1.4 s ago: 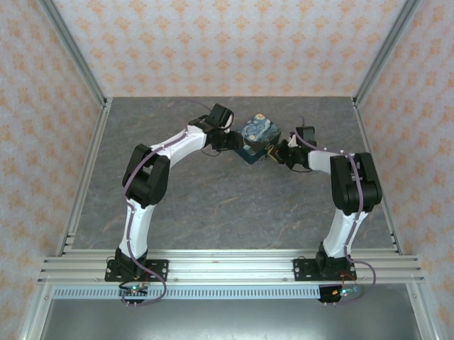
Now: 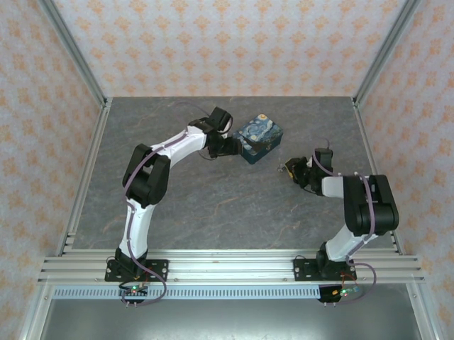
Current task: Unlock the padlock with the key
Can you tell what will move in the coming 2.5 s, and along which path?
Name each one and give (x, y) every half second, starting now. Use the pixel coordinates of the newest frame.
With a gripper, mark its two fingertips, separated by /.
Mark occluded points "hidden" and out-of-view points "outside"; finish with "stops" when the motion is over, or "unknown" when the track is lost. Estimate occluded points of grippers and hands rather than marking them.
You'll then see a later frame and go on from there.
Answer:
robot's left gripper: (223, 154)/(238, 152) (208, 142)/(225, 139) (148, 142)/(175, 137) (125, 162)/(151, 156) (136, 163)/(160, 160) (138, 160)/(163, 158)
robot's right gripper: (286, 164)/(289, 169) (298, 151)/(309, 170) (324, 136)/(344, 152) (318, 159)/(341, 169) (310, 156)/(333, 163) (309, 155)/(332, 162)

